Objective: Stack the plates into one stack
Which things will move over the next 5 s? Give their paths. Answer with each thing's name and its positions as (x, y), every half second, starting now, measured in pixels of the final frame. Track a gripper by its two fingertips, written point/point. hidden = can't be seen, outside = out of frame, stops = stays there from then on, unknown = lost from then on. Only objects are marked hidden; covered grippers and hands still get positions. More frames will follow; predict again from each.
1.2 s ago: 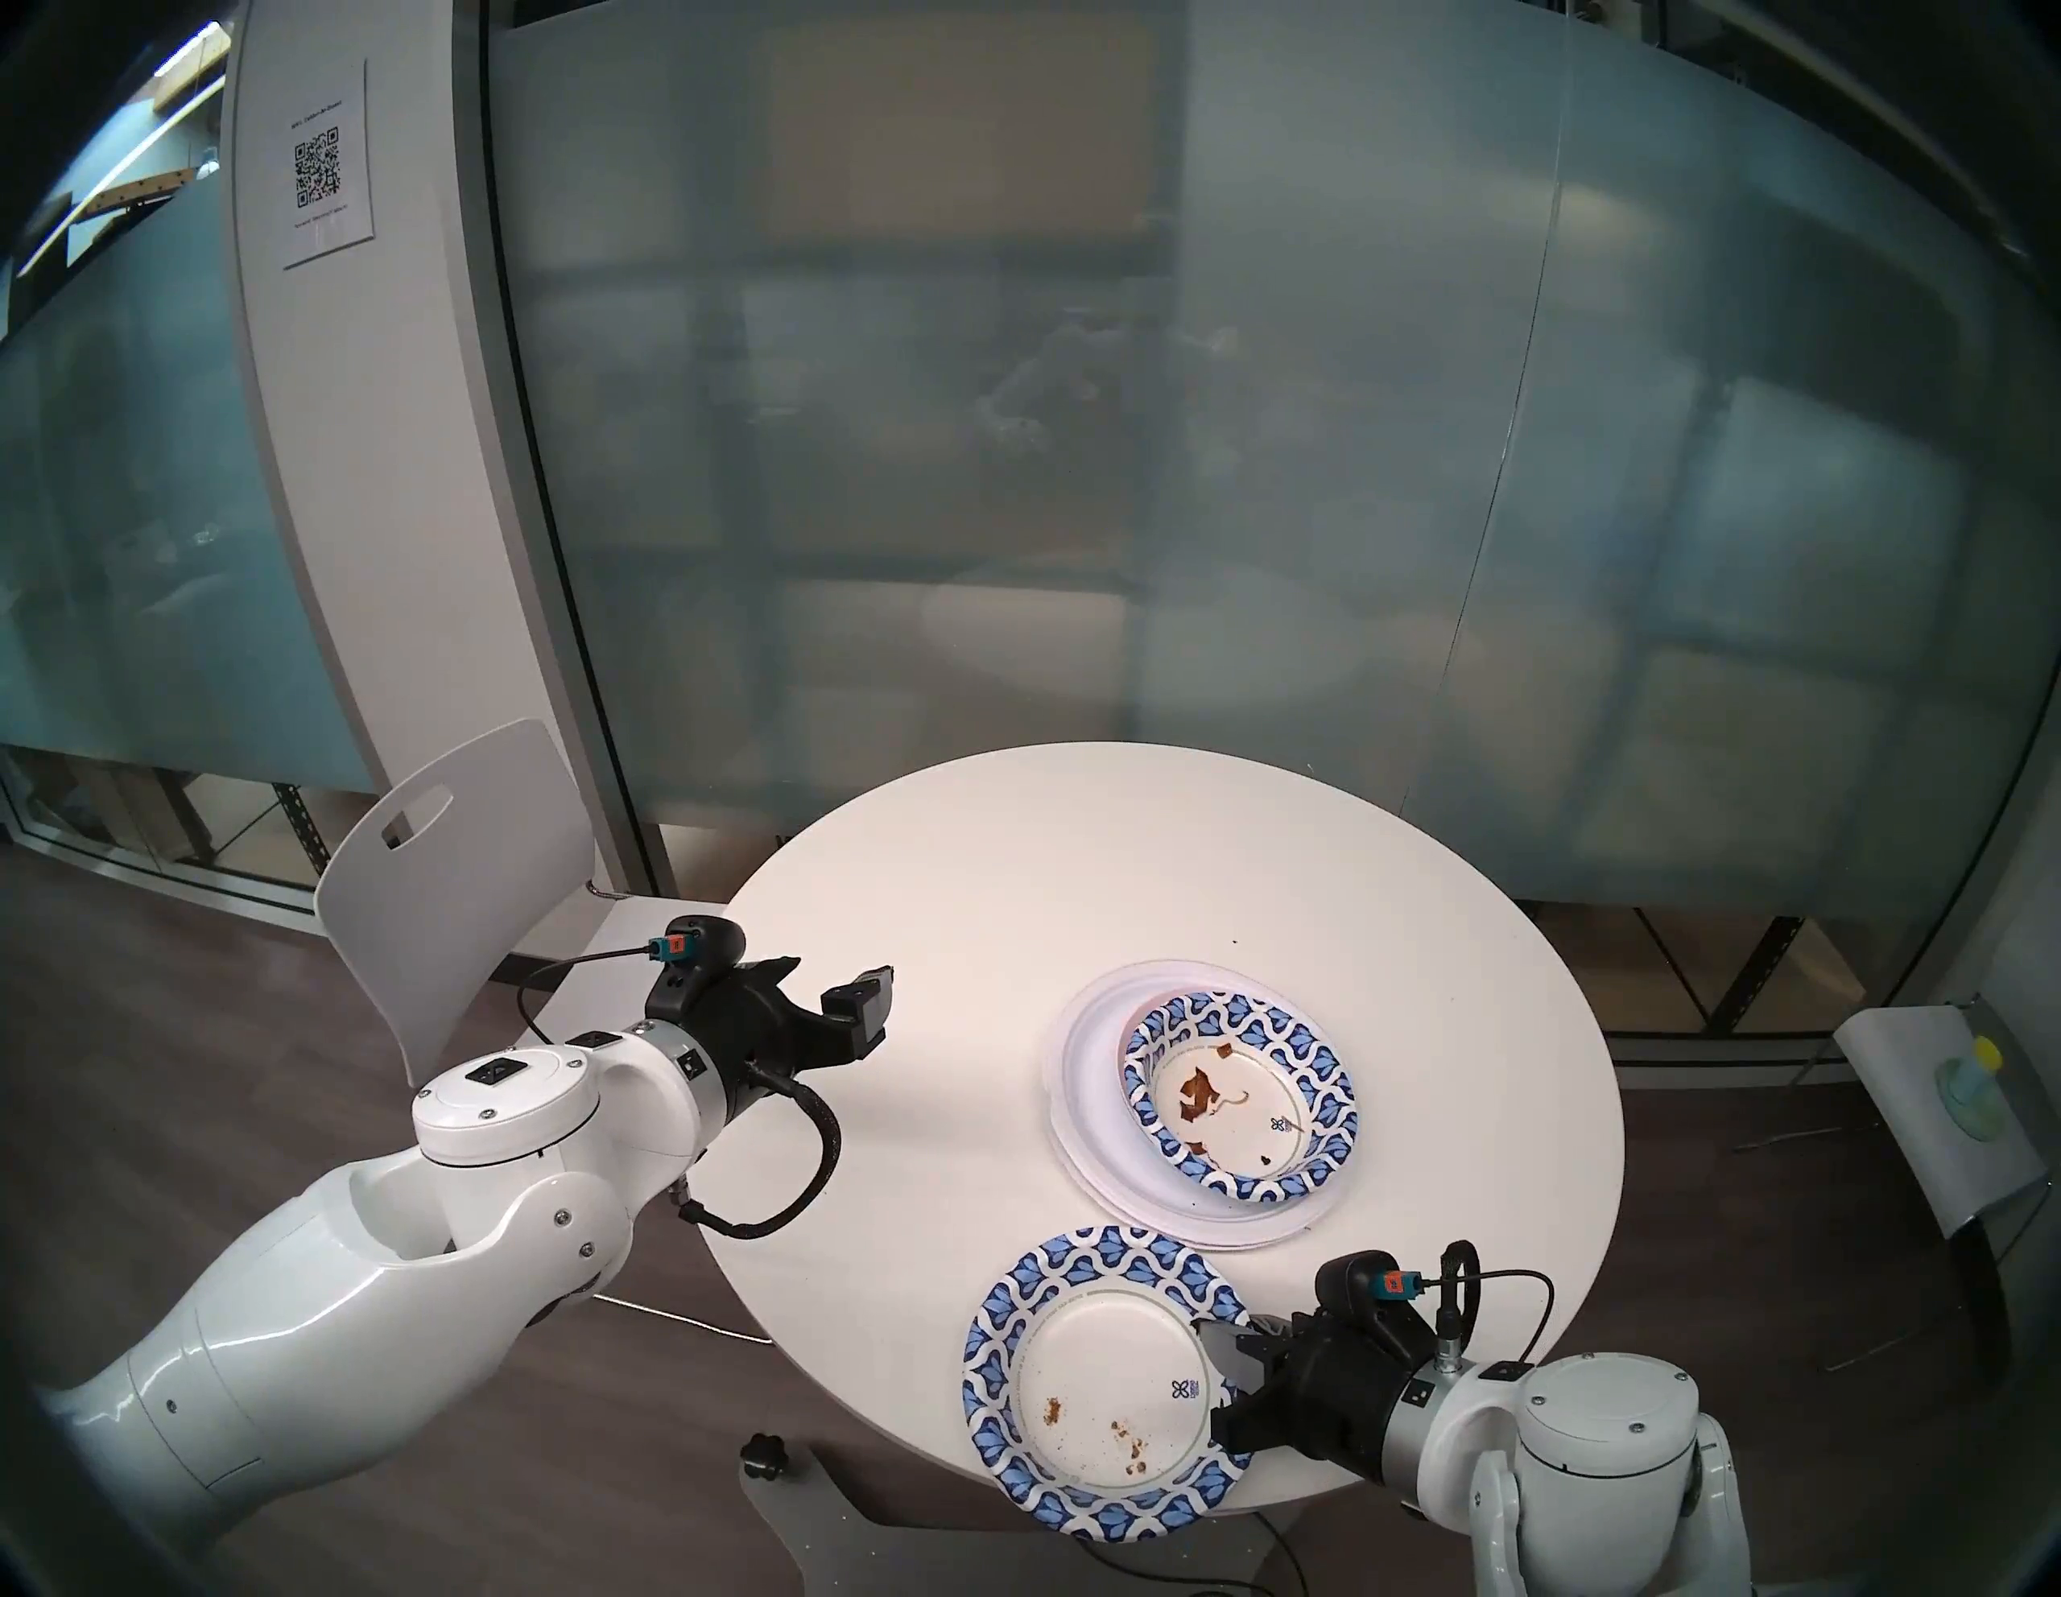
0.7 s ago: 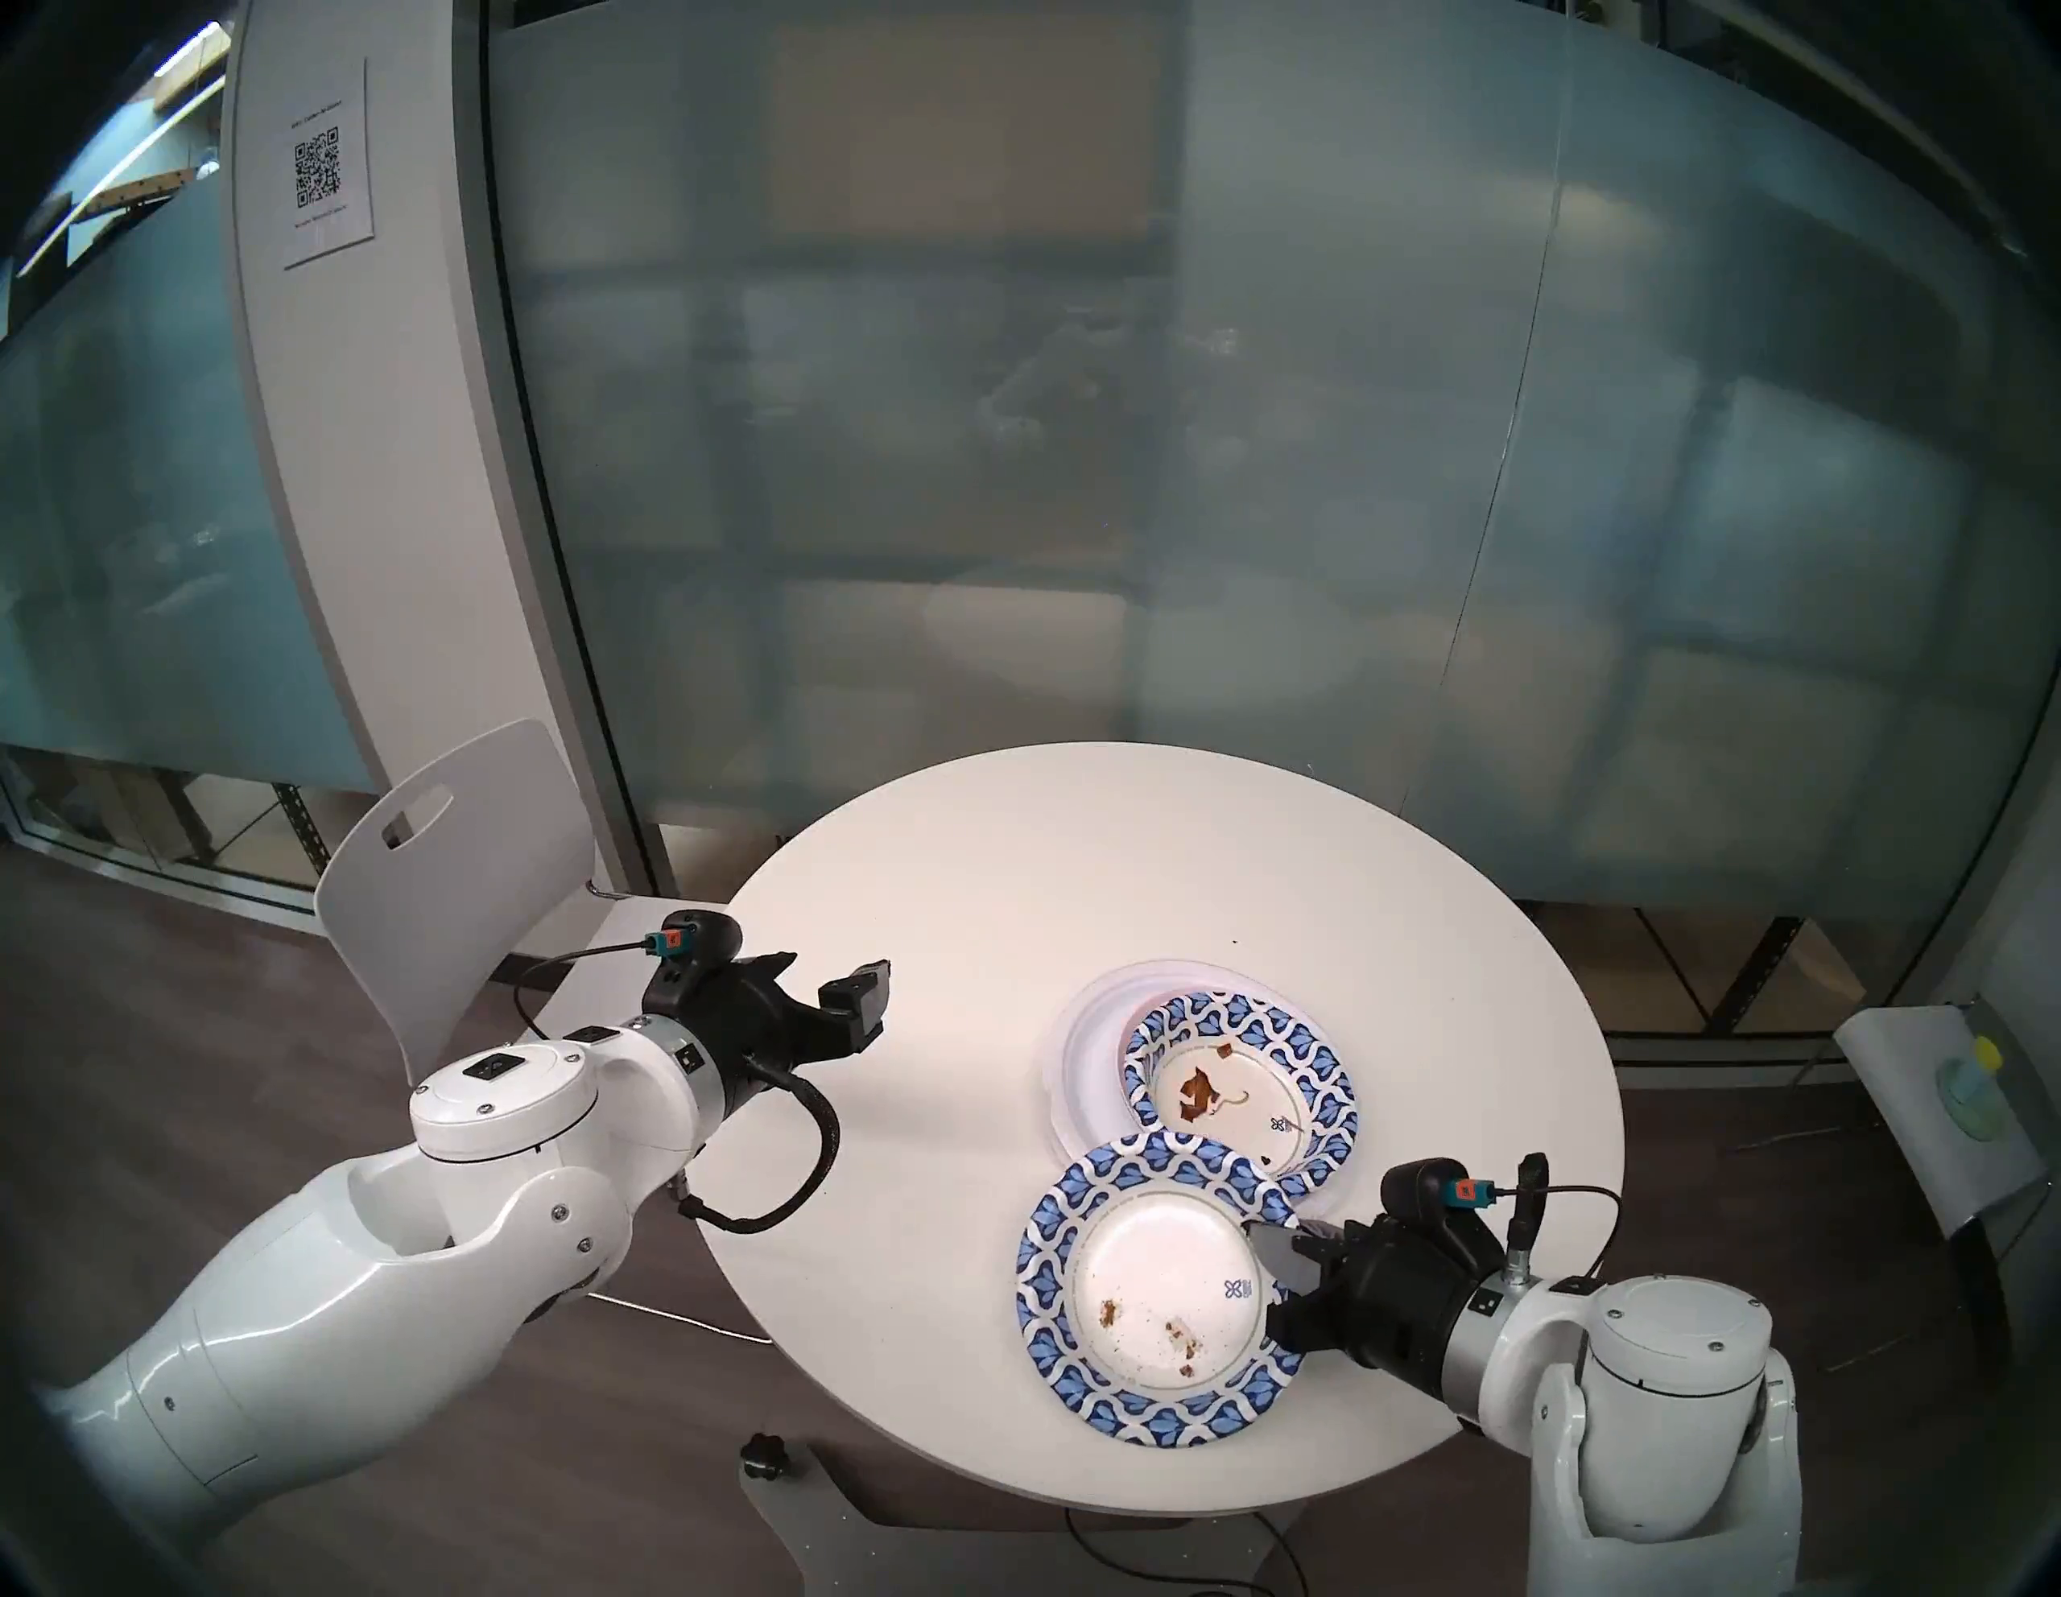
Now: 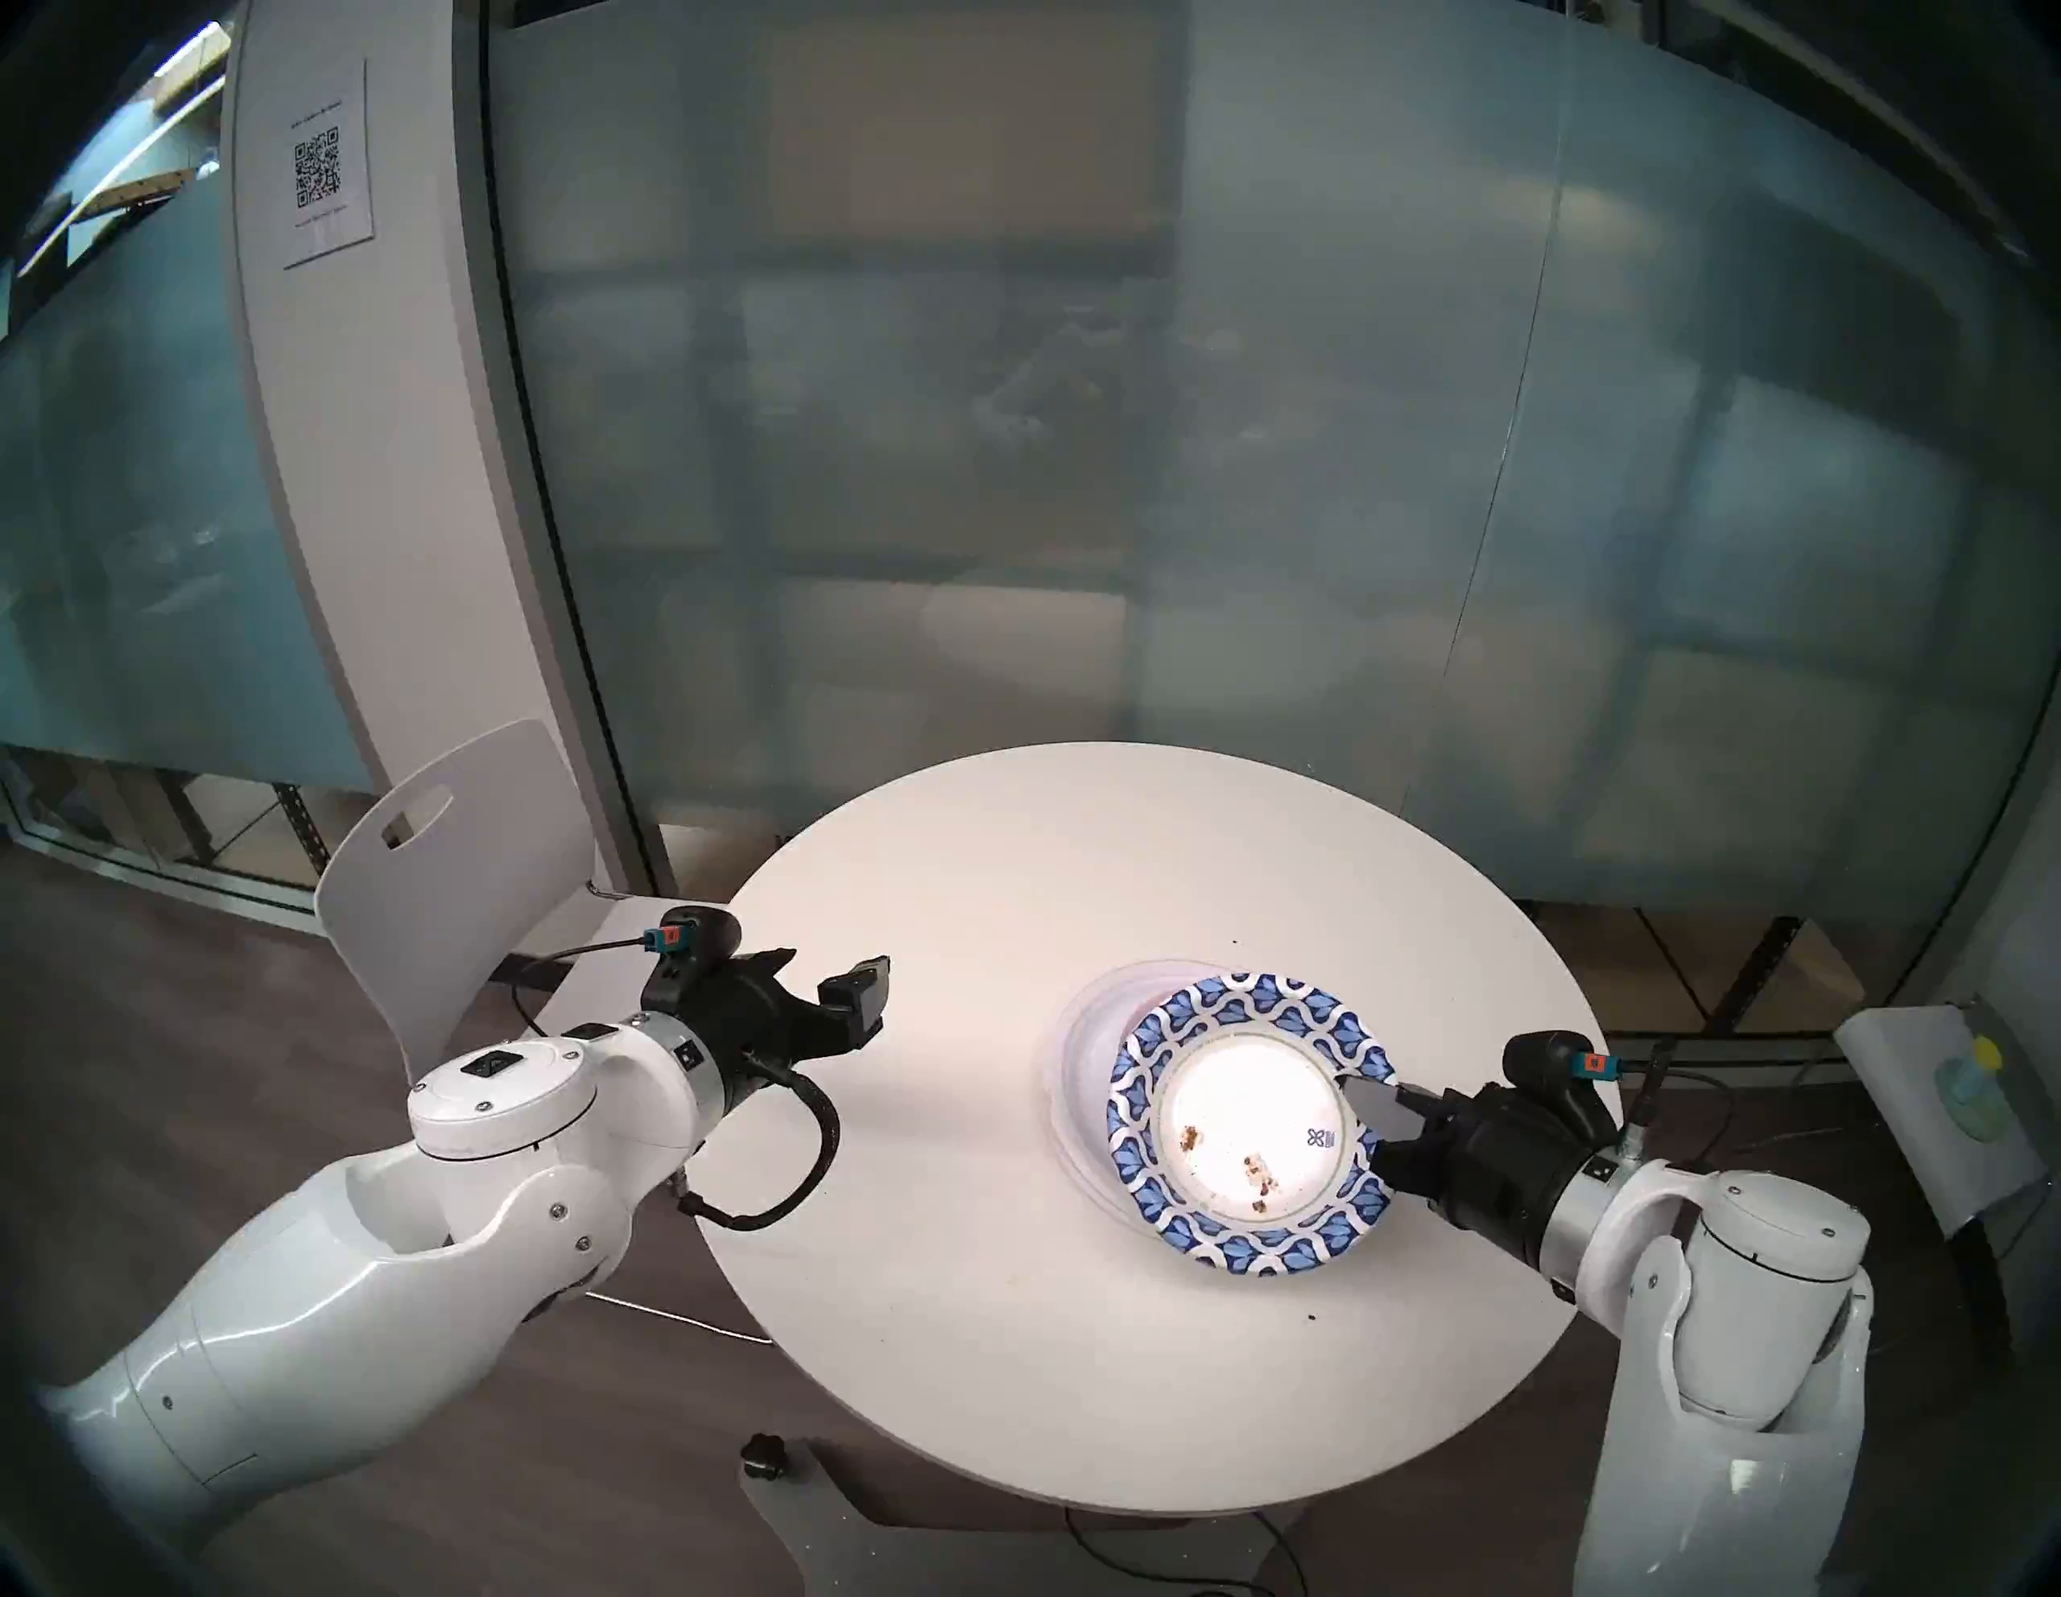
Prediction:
blue patterned paper plate: (1253, 1124) (1268, 1068) (1261, 1055) (1252, 1068) (1246, 1079) (1242, 1084) stops
robot's left gripper: (791, 951)/(883, 956) (790, 947)/(881, 953) (780, 945)/(872, 950) (778, 945)/(868, 949) (773, 941)/(863, 945) (775, 933)/(865, 937) (774, 909)/(870, 917) stops
robot's right gripper: (1344, 1081)/(1338, 1081) (1361, 1035)/(1356, 1035) (1336, 1030)/(1331, 1029) (1328, 1027)/(1324, 1026) (1332, 1029)/(1304, 1029) (1363, 1025)/(1311, 1033) (1381, 1005)/(1318, 1022) (1416, 986)/(1327, 1014) stops

